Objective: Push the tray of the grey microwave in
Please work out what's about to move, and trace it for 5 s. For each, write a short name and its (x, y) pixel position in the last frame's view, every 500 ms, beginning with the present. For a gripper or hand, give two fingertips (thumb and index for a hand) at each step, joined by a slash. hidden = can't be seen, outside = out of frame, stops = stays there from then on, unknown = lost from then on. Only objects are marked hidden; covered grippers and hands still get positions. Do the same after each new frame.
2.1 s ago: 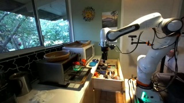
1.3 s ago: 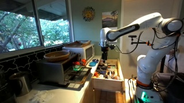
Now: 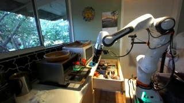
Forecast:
human hand on the left: (172, 51)/(171, 54) (175, 53)/(174, 57) (173, 53)/(173, 57) (176, 53)/(176, 57) (177, 51)/(179, 55) (176, 56)/(177, 60) (177, 53)/(179, 56) (178, 49)/(179, 53) (177, 49)/(177, 53) (175, 52)/(175, 56) (176, 54)/(176, 57)
gripper: (96, 63)/(94, 65) (95, 64)/(93, 66) (93, 66)/(91, 69) (91, 65)/(89, 68) (88, 67)/(85, 70) (85, 66)/(84, 69) (81, 65)/(79, 68) (83, 65)/(81, 68) (90, 65)/(89, 68) (90, 65)/(88, 67) (89, 65)/(87, 68)

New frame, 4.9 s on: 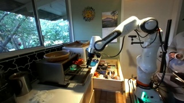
wire oven tray: (74, 71) (74, 71) (74, 71) (73, 71) (68, 70) (65, 70) (65, 70) (65, 70) (65, 70) (65, 70) (63, 69)
green toy: (74, 68) (74, 68) (74, 68) (73, 67) (68, 67) (65, 67) (65, 67) (65, 67) (65, 67) (64, 67) (63, 66)
red and orange toy: (78, 62) (78, 62) (78, 62) (78, 62) (74, 61) (72, 61) (72, 61) (73, 61) (73, 61) (72, 61) (70, 61)
human hand on the left: (176, 54)/(175, 58) (176, 54)/(176, 57) (177, 53)/(177, 57) (178, 57)/(180, 60) (178, 58)/(180, 61) (179, 49)/(181, 53) (178, 47)/(180, 51) (178, 52)/(179, 56) (178, 57)/(179, 60) (177, 61)/(178, 64) (177, 58)/(178, 61)
gripper: (89, 65)/(88, 68) (88, 66)/(86, 69) (88, 67)/(86, 70) (85, 68)/(83, 71) (79, 65)/(77, 68) (75, 63)/(73, 67) (81, 62)/(80, 65) (83, 63)/(81, 66) (80, 64)/(78, 67) (78, 64)/(75, 68) (75, 64)/(73, 67)

